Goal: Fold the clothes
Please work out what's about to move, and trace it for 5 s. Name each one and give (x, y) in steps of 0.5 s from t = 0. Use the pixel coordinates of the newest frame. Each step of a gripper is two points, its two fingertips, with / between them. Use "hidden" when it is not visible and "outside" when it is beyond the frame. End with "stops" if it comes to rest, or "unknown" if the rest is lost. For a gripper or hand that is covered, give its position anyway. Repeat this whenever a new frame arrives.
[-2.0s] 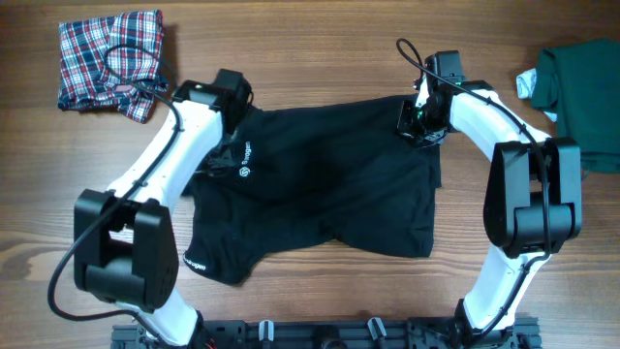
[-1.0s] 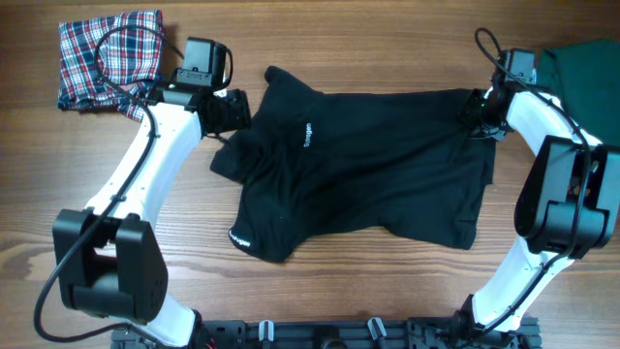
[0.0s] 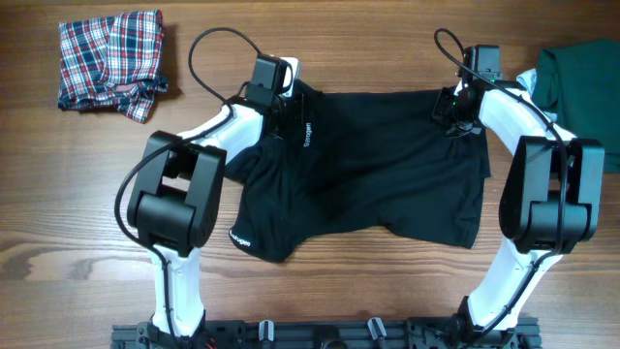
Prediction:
black polo shirt: (354, 167) (354, 167) (354, 167) (353, 165) (349, 158) (337, 150) (338, 146) (332, 141) (301, 130) stops
robot's left gripper: (293, 104)/(301, 105) (243, 85)/(255, 85) (258, 80)/(259, 80) (300, 108)/(300, 108) (282, 88)/(282, 88) (255, 82)/(257, 82) (255, 82)/(256, 82) (245, 78)/(263, 80) (193, 69)/(236, 70) (206, 133)/(250, 128) (211, 151)/(250, 140)
robot's right gripper: (444, 118)/(444, 119) (443, 121)/(443, 121) (442, 121)/(443, 121) (442, 121)/(442, 121) (441, 122)/(442, 122) (438, 116)/(438, 117) (439, 94)/(440, 94) (461, 93)/(465, 94) (461, 71)/(503, 85) (391, 142)/(431, 146) (383, 160)/(420, 165)

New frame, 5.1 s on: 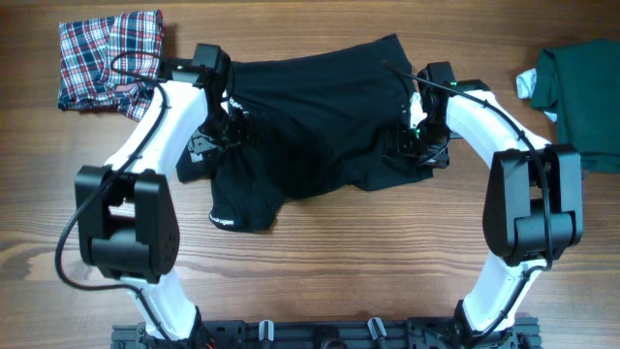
black polo shirt: (301, 130) (299, 129) (298, 129) (298, 129) (298, 129) (301, 130) (305, 134) (314, 141) (321, 149) (326, 152) (333, 154)
robot's left gripper: (214, 157)/(252, 146) (231, 159)/(249, 153) (219, 160)/(242, 154) (215, 165)/(239, 161) (222, 170)/(223, 170) (215, 181)/(216, 181) (213, 210)/(214, 210) (245, 230)/(245, 230) (248, 246)/(260, 244) (232, 229)/(278, 223) (220, 197)/(268, 188)
robot's right gripper: (384, 159)/(418, 164) (400, 160)/(405, 161) (401, 160)/(407, 161) (401, 161)/(407, 162) (406, 163)/(407, 163) (425, 160)/(426, 160) (438, 160)/(438, 160) (450, 161)/(450, 161) (445, 158)/(462, 165) (434, 153)/(474, 169) (448, 151)/(487, 173)

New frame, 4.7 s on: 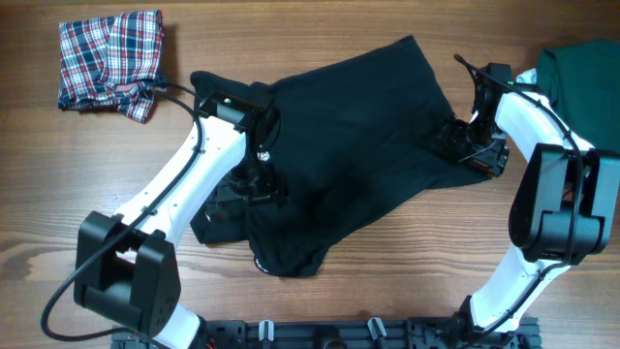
black polo shirt: (328, 153) (336, 154) (342, 155) stops
robot's left gripper: (228, 215)/(276, 208) (218, 192)/(266, 182) (219, 138)/(263, 123) (209, 101)/(249, 84) (211, 92)/(250, 77) (222, 124)/(267, 114) (255, 243)/(303, 221) (268, 271)/(310, 246) (269, 261)/(306, 240) (285, 247)/(285, 247) (285, 248)/(286, 248)
robot's right gripper: (440, 153)/(481, 171) (462, 153)/(500, 177) (471, 100)/(513, 123) (445, 30)/(483, 42) (425, 19)/(462, 29) (457, 58)/(500, 74) (495, 74)/(532, 103) (501, 95)/(533, 129) (508, 116)/(541, 152) (496, 134)/(525, 171) (473, 156)/(495, 193)

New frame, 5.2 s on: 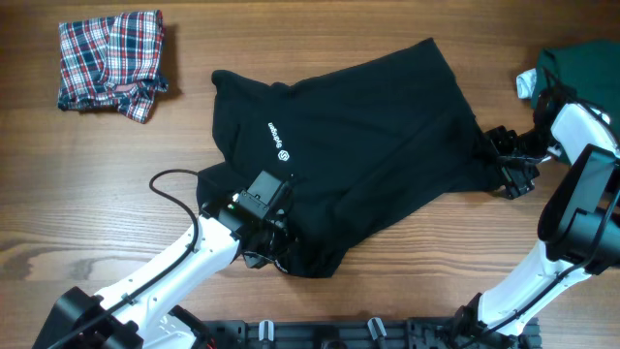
black polo shirt: (342, 155) (342, 155) (347, 160) (361, 176) (373, 190) (373, 196) (373, 201) (371, 196) (368, 190) (364, 173) (377, 182)
robot's left gripper: (285, 248)/(285, 248) (285, 248)/(285, 248) (297, 231)/(297, 231) (296, 197)/(296, 197) (259, 193)/(259, 193) (213, 193)/(213, 193) (204, 188)/(204, 188) (177, 142)/(177, 142) (177, 155)/(177, 155) (188, 142)/(188, 142) (212, 150)/(212, 150)
robot's right gripper: (473, 155)/(494, 192) (489, 172)/(489, 172) (506, 153)/(507, 154) (543, 123)/(544, 124) (572, 136)/(572, 137) (608, 138)/(608, 139) outside outside outside (617, 115)/(618, 116) outside

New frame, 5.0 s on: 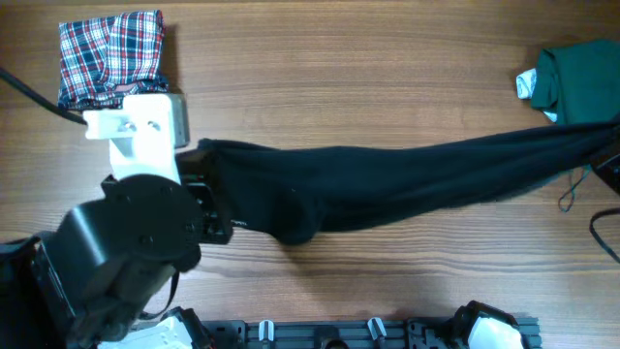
black polo shirt: (378, 182) (355, 160) (346, 134) (339, 115) (339, 117) (339, 119) (339, 119) (339, 119) (338, 122) (335, 138) (330, 153)
robot's left gripper: (214, 151)/(214, 151) (170, 95)/(170, 95) (191, 51)/(192, 51) (222, 29)/(222, 29) (217, 36)/(245, 28) (231, 99)/(261, 97) (263, 175)/(263, 175) (275, 200)/(275, 200) (273, 209)/(273, 209) (272, 245)/(272, 245) (251, 259)/(251, 259)
robot's right gripper: outside (595, 93)/(595, 93) (516, 47)/(517, 48) (470, 43)/(470, 44) (449, 43)/(487, 62) (455, 86)/(501, 105) (457, 114)/(462, 116) (454, 125)/(455, 125) (450, 147)/(451, 147) (450, 165)/(451, 166) (496, 192)/(497, 192)

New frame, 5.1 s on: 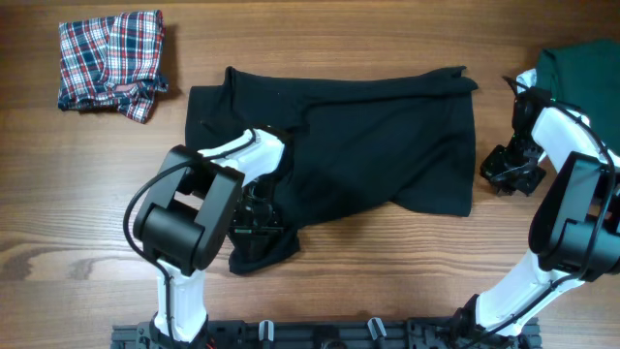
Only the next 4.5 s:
black polo shirt: (329, 155) (329, 155) (329, 155) (337, 159) (353, 165) (360, 167) stops
robot's left gripper: (249, 259)/(249, 259) (241, 257)/(241, 257) (242, 256)/(242, 256) (241, 256)/(241, 256) (230, 253)/(230, 253) (235, 193)/(256, 190) (247, 136)/(285, 130) (256, 133)/(289, 127) (268, 129)/(289, 125) (278, 130)/(283, 129)
robot's right gripper: (498, 193)/(498, 193) (456, 175)/(457, 176) (440, 204)/(441, 204) (462, 211)/(465, 215) (491, 224)/(494, 227) (493, 169)/(528, 205) (463, 84)/(496, 109) (449, 77)/(483, 99) (453, 73)/(488, 94) (450, 84)/(484, 104)

